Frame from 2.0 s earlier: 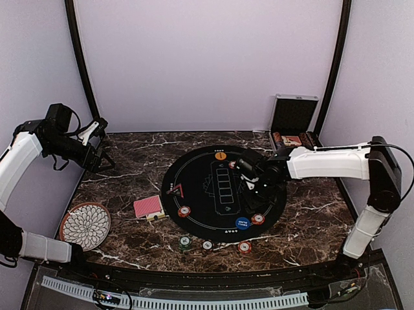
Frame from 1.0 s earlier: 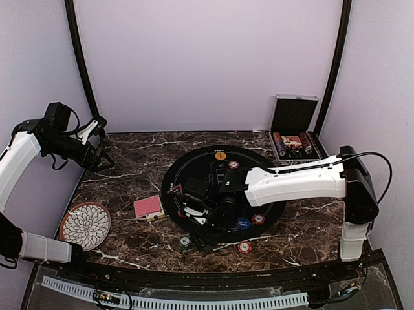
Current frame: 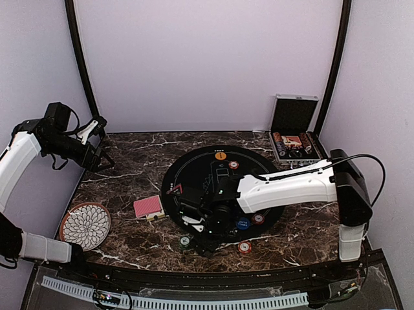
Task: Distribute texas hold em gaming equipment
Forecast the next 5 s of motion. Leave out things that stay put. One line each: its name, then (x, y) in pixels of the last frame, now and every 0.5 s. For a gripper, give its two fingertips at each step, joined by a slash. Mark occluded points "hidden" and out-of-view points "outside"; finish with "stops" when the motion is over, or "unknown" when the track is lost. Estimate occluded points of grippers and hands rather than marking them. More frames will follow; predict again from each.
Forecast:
right gripper: (204, 256)/(213, 247) (205, 254)/(212, 246) (205, 250)/(211, 243) (203, 243)/(210, 237) (220, 200)/(227, 195) (238, 167)/(246, 162) (245, 168)/(254, 164) (240, 171)/(251, 166) (220, 186)/(232, 180) (206, 242)/(216, 234) (205, 259)/(215, 250)

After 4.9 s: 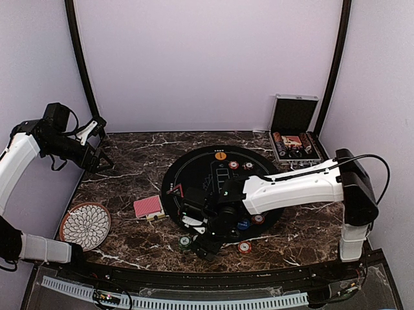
right gripper: (205, 260)/(215, 251) (206, 258)/(215, 249) (206, 256)/(213, 248) (204, 247)/(211, 240) (199, 214)/(206, 208) (196, 209)/(203, 204) (193, 206)/(201, 201) (192, 206)/(201, 200) (200, 209)/(210, 202) (202, 250)/(213, 241) (204, 256)/(213, 248)

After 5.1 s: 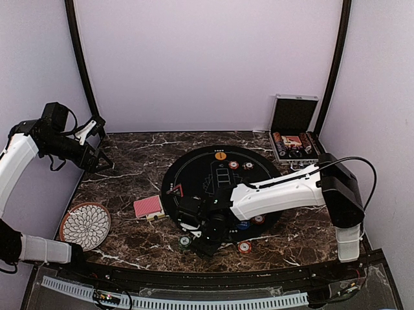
right gripper: (204, 256)/(213, 248) (204, 255)/(211, 248) (206, 248)/(213, 241) (216, 229)/(223, 223) (229, 216)/(237, 211) (238, 211)/(246, 206) (240, 213)/(248, 208) (243, 217)/(251, 212) (242, 218)/(250, 213) (235, 214)/(246, 208) (210, 217)/(221, 210)

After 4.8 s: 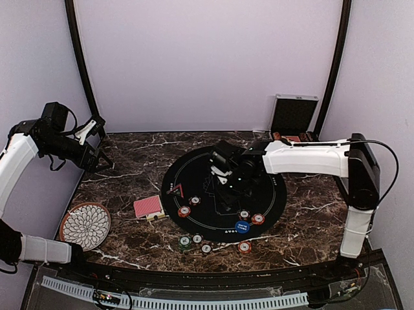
right gripper: (224, 207)/(235, 200) (182, 238)/(193, 230) (177, 245)/(188, 238) (179, 248)/(190, 241) (181, 250)/(191, 243) (182, 249)/(191, 243) (182, 249)/(191, 243) (182, 244)/(191, 238) (194, 225)/(202, 220) (200, 217)/(207, 211) (197, 218)/(205, 212)

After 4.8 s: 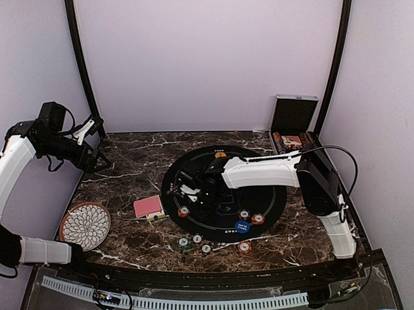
right gripper: (197, 218)/(205, 212) (197, 218)/(206, 211) (194, 222)/(204, 215) (183, 246)/(194, 238) (179, 253)/(190, 246) (179, 251)/(190, 244) (179, 248)/(188, 243) (176, 246)/(186, 240) (175, 248)/(187, 241) (179, 251)/(190, 244) (179, 250)/(190, 244)

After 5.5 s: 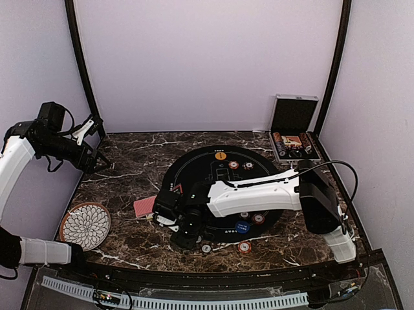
right gripper: (180, 249)/(189, 243) (180, 249)/(189, 243) (180, 247)/(189, 242) (180, 246)/(189, 240) (184, 238)/(192, 232) (208, 185)/(216, 180) (218, 166)/(226, 161) (217, 171)/(225, 166) (216, 169)/(226, 165) (186, 200)/(197, 193) (175, 246)/(186, 239)

